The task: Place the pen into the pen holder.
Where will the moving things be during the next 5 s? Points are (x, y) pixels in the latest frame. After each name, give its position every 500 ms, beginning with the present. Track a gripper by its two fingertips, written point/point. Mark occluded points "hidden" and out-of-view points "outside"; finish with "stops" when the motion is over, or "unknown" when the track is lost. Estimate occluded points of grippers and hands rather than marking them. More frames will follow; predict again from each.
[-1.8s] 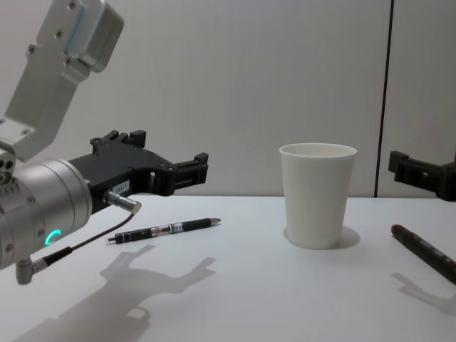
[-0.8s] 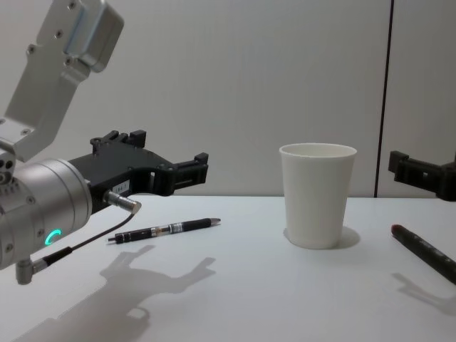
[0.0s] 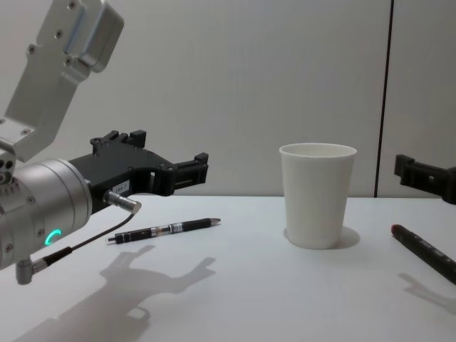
right gripper: (403, 165)/(455, 159) (423, 177)/(455, 171) (413, 187)/(455, 181) (403, 203)/(455, 196) (393, 224)/(455, 216) (390, 238)/(455, 231) (390, 245)/(455, 238) (390, 252)/(455, 244) (393, 252)/(455, 244) (401, 250)/(446, 244) (413, 251)/(436, 247)

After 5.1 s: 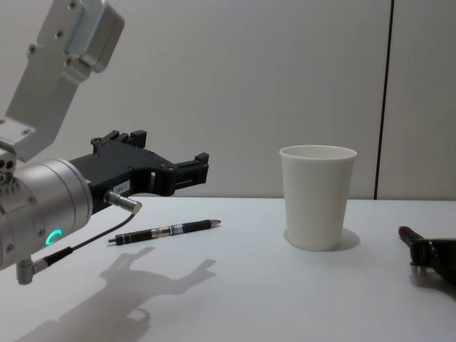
black marker with red ends: (433, 258) (431, 255) (420, 208) (419, 146) (424, 60) (407, 23) (369, 30) (335, 50) (320, 72) (317, 87) (313, 104)
right gripper: (416, 251)/(434, 247) (414, 249)/(432, 245) (404, 197)/(422, 194) (404, 133)/(422, 130) (410, 45)/(427, 41) (395, 7)/(412, 4) (356, 15)/(375, 10) (323, 38)/(342, 33) (308, 61)/(326, 56) (304, 76)/(322, 71) (301, 84)/(321, 80)

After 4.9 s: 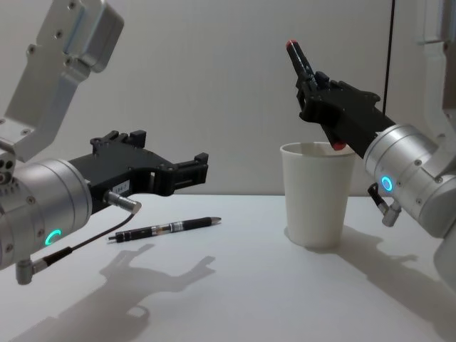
black marker with red ends: (315, 95) (305, 139) (310, 168) (311, 173) stops
white paper cup: (317, 194) (316, 193) (308, 193) stops
left gripper: (140, 138)/(202, 160) (140, 138)/(202, 160) (140, 138)/(202, 160) (140, 138)/(202, 160) (140, 138)/(202, 160) (140, 138)/(202, 160) (140, 138)/(202, 160) (140, 138)/(202, 160) (140, 138)/(202, 160) (137, 138)/(199, 160) (125, 151)/(182, 175)
right gripper: (302, 84)/(321, 79) (296, 84)/(322, 83) (285, 85)/(331, 84) (293, 78)/(350, 79) (338, 56)/(399, 63) (368, 53)/(431, 64) (382, 95)/(445, 99) (393, 147)/(455, 141) (397, 160)/(455, 155) stops

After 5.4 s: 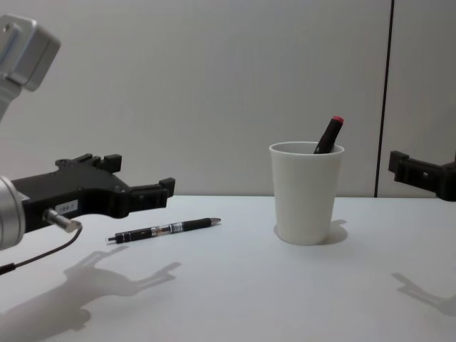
left gripper: (115, 162)/(169, 187) (114, 174)/(164, 198) (114, 186)/(158, 209) (113, 198)/(153, 220) (120, 206)/(158, 225) (126, 213)/(162, 230) (129, 219)/(163, 234) (128, 228)/(162, 244) (127, 231)/(160, 248) (124, 229)/(157, 244) (121, 227)/(155, 242)

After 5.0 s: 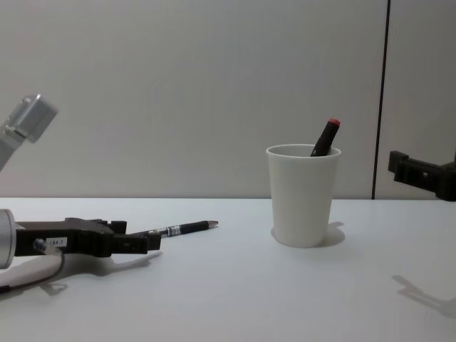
black ballpoint pen: (165, 230) (165, 230) (165, 230) (165, 230) (165, 230) (165, 230) (164, 231) (160, 236) (155, 237) stops
left gripper: (121, 227)/(155, 242) (124, 232)/(157, 250) (123, 233)/(155, 252) (121, 233)/(154, 251) (120, 232)/(152, 249) (118, 232)/(151, 249) (120, 232)/(150, 248) (126, 234)/(144, 245) (130, 237)/(139, 242) stops

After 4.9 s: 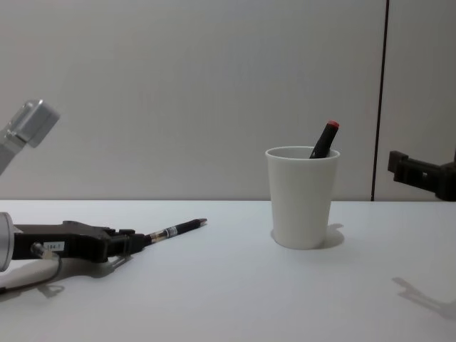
black ballpoint pen: (155, 237) (155, 237) (155, 237) (155, 237) (155, 237) (155, 237) (155, 237) (162, 234) (179, 223) (187, 191) (185, 151)
left gripper: (130, 237)/(139, 242) (130, 237)/(139, 242) (130, 237)/(139, 242) (130, 237)/(139, 242) (130, 237)/(139, 242) (130, 237)/(139, 242) (130, 237)/(139, 242) (138, 234)/(148, 240) (157, 223)/(167, 230) (165, 192)/(177, 199) (163, 153)/(179, 159)

